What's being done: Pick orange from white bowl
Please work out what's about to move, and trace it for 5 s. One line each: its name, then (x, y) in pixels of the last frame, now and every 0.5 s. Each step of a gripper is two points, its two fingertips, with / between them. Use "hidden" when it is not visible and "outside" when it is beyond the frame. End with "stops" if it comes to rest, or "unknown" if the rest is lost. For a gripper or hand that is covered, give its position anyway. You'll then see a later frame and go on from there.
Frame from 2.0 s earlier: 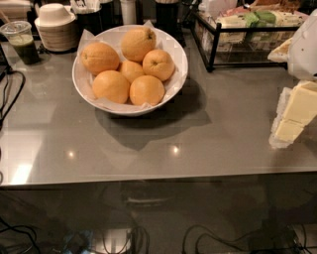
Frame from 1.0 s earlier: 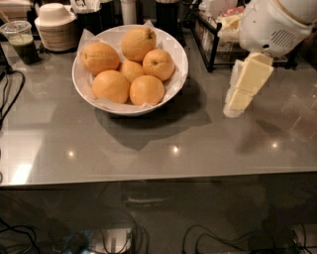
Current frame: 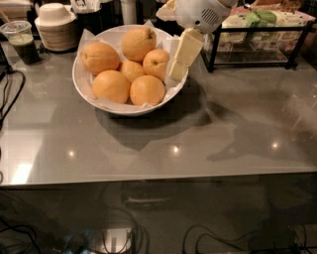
white gripper with yellow fingers: (171, 84)/(158, 15) (146, 80)/(132, 18) (137, 78)/(123, 18) (140, 72)/(127, 11) (140, 60)/(130, 1) (140, 56)/(133, 2) (140, 55)/(133, 2) (136, 52)/(131, 9) (132, 43)/(129, 22) (135, 51)/(131, 20) (139, 58)/(135, 10)

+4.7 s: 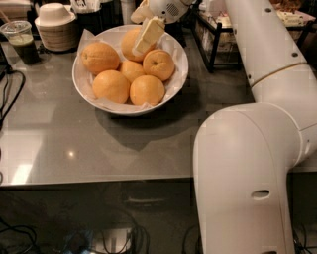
white gripper with yellow fingers: (136, 54)/(132, 19) (138, 57)/(134, 12) (134, 57)/(132, 20) (134, 58)/(133, 23) (134, 60)/(133, 25) (133, 61)/(133, 27) (130, 60)/(131, 27) (128, 59)/(129, 27) (125, 58)/(126, 27) (129, 57)/(130, 27) (135, 57)/(137, 28)

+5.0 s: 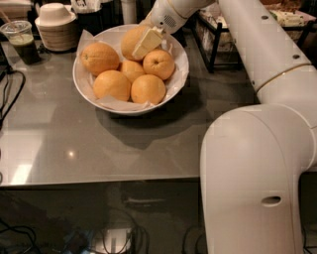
large orange: (138, 43) (138, 43) (139, 44) (138, 43) (137, 43) (137, 43) (136, 43) (136, 43) (140, 38) (146, 31) (152, 24)
white gripper with yellow fingers: (135, 57)/(137, 28) (137, 56)/(139, 28) (139, 56)/(141, 27) (138, 56)/(140, 27) (137, 56)/(139, 27) (134, 57)/(137, 28) (133, 57)/(136, 28) (132, 56)/(136, 28) (135, 50)/(139, 25) (140, 42)/(143, 21) (145, 34)/(148, 16)

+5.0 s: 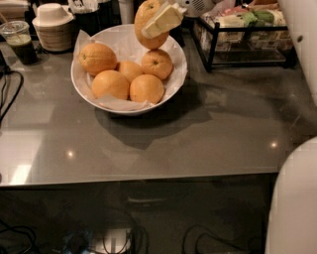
large orange: (152, 24) (156, 31) (156, 35) (156, 36) (158, 36) (157, 35) (157, 34) (156, 38) (155, 42) (151, 50) (141, 68)
white gripper with yellow fingers: (145, 34)/(148, 16) (149, 19)/(152, 12) (149, 12)/(152, 14) (149, 13)/(152, 16) (151, 12)/(154, 15) (151, 10)/(154, 13) (151, 7)/(154, 11) (150, 14)/(153, 7) (149, 20)/(153, 3) (149, 22)/(153, 1) (150, 16)/(153, 2)

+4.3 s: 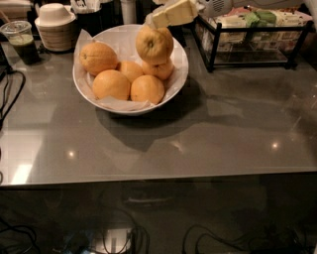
large orange: (155, 45) (144, 62) (134, 80) (127, 91) stops
white gripper with yellow fingers: (148, 24)/(153, 0) (149, 18)/(153, 2) (151, 12)/(153, 3) (151, 12)/(154, 3) (148, 26)/(156, 0) (155, 41)/(168, 0) (150, 51)/(161, 0) (147, 58)/(158, 0) (145, 64)/(157, 1) (145, 67)/(155, 1) (150, 81)/(152, 8)

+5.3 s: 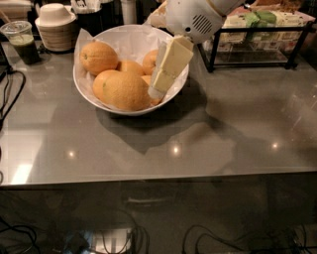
white gripper with yellow fingers: (155, 95)/(148, 21) (151, 98)/(138, 27) (148, 101)/(134, 33) (146, 104)/(131, 40) (145, 107)/(129, 47) (145, 112)/(127, 54) (142, 117)/(123, 62) (137, 118)/(119, 69) (129, 112)/(117, 74) stops

